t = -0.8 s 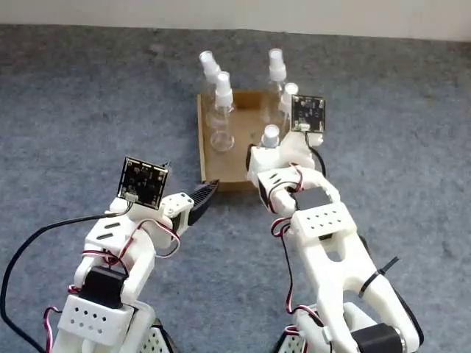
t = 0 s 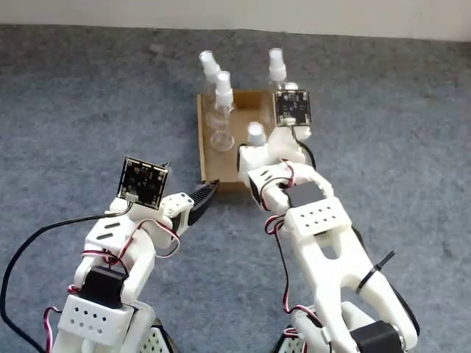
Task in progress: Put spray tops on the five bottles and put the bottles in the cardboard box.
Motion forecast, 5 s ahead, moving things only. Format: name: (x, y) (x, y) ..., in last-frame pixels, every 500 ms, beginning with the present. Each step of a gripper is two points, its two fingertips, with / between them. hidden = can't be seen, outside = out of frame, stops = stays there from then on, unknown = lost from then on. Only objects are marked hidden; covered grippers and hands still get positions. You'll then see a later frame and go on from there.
left gripper: (219, 180)/(169, 163) (211, 175)/(160, 162) (203, 171)/(150, 162) (193, 171)/(139, 166) (169, 189)/(118, 187) (146, 204)/(105, 206) (131, 220)/(118, 222) (130, 238)/(122, 238) stops
right gripper: (244, 149)/(267, 151) (251, 152)/(279, 153) (258, 155)/(290, 154) (267, 164)/(301, 163) (283, 198)/(311, 197) (295, 229)/(317, 227) (293, 239)/(310, 237) stops

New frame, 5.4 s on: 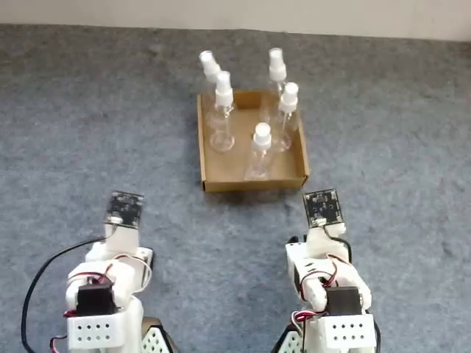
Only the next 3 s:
left gripper: (137, 240)/(129, 240) (177, 257)/(170, 252) stops

